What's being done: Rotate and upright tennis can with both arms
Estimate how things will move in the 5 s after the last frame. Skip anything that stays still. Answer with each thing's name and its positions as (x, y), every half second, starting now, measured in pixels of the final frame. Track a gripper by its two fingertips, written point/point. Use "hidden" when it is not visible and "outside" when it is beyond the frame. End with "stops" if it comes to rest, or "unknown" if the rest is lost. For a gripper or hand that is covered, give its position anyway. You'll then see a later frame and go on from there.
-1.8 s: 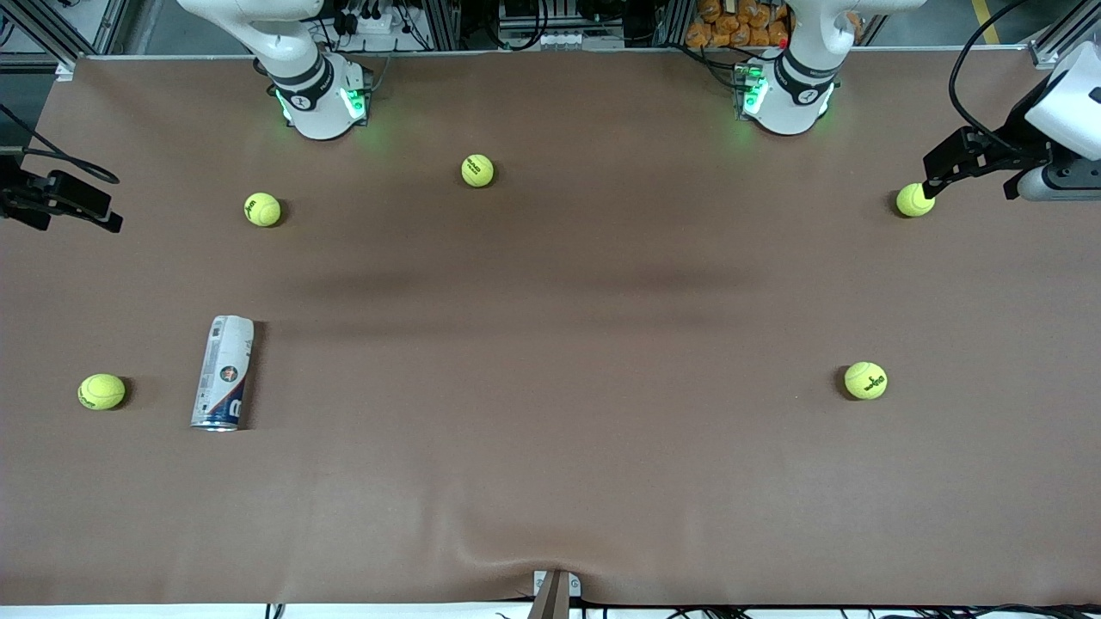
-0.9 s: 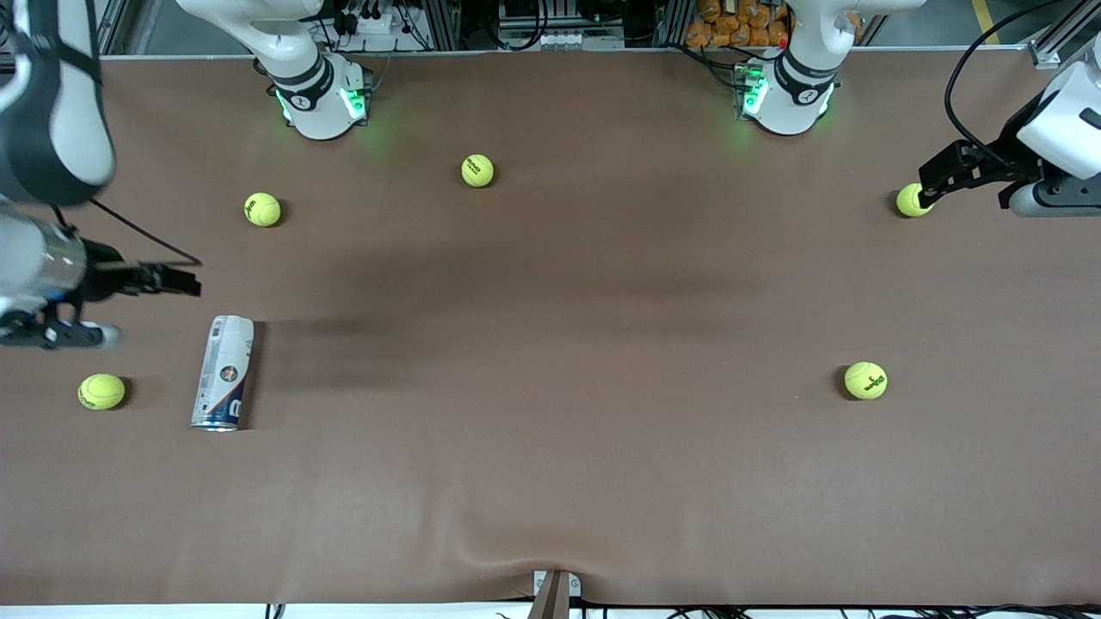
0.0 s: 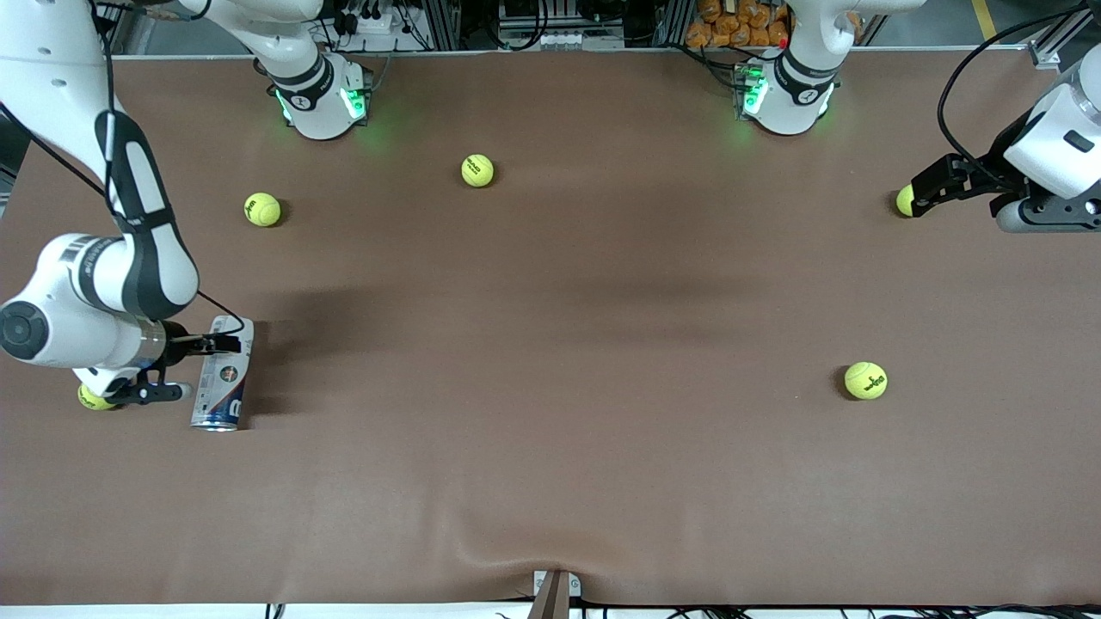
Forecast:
white and blue tennis can: (224, 371) (224, 371) (220, 375) (212, 389) (213, 402) (305, 397) (434, 375) (495, 354) (522, 341) (532, 343) (537, 352)
robot's left gripper: (916, 211)/(989, 211) (913, 215)/(985, 215) (911, 218)/(982, 217) (908, 222)/(979, 222) (907, 224)/(978, 223) (907, 224)/(978, 224) (907, 224)/(978, 224) (907, 224)/(978, 224) (906, 227)/(977, 227) (897, 236)/(967, 236) (895, 237)/(964, 237)
robot's right gripper: (190, 349)/(236, 347) (197, 366)/(241, 362) (208, 371)/(242, 368) (205, 391)/(229, 387) (198, 402)/(225, 393) (288, 405)/(312, 388) (417, 373)/(436, 349) (485, 359)/(497, 334) (519, 365)/(519, 341) (527, 367)/(526, 329) (529, 370)/(528, 331)

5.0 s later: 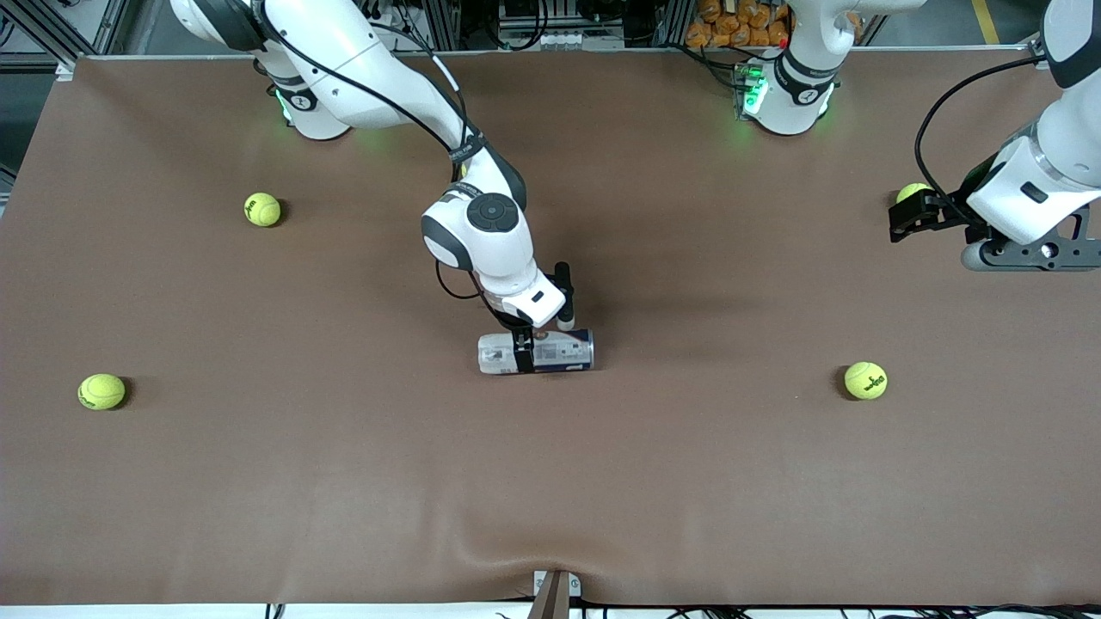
white and blue tennis can: (537, 352) (537, 351) (537, 349) (537, 349) (537, 349) (537, 349) (538, 352) (550, 348) (570, 330) (578, 312) (576, 307)
robot's left gripper: (895, 237)/(964, 237) (865, 250)/(928, 252) (765, 304)/(810, 305) (653, 340)/(683, 331) (605, 358)/(623, 344) (587, 360)/(596, 348) (569, 354)/(571, 351) (591, 368)/(592, 367) (603, 343)/(605, 343) (570, 309)/(573, 308) (559, 304)/(564, 303)
robot's right gripper: (529, 370)/(527, 330) (520, 372)/(529, 330) (471, 392)/(494, 349) (349, 427)/(391, 387) (192, 387)/(252, 360) (100, 298)/(167, 284) (41, 226)/(114, 223) (34, 218)/(107, 217) (26, 209)/(99, 209) stops

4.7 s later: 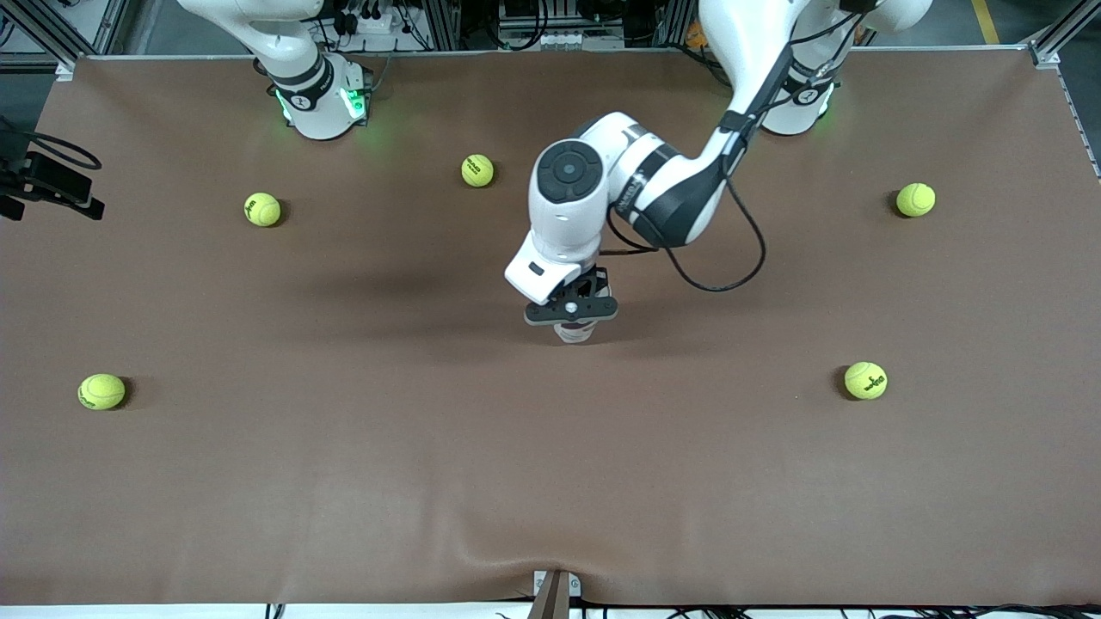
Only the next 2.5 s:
robot's left gripper: (561, 300)/(563, 300) (551, 309)/(573, 307) (629, 309)/(693, 300) (850, 275)/(924, 264) (954, 251)/(1029, 245) (923, 213)/(993, 210)

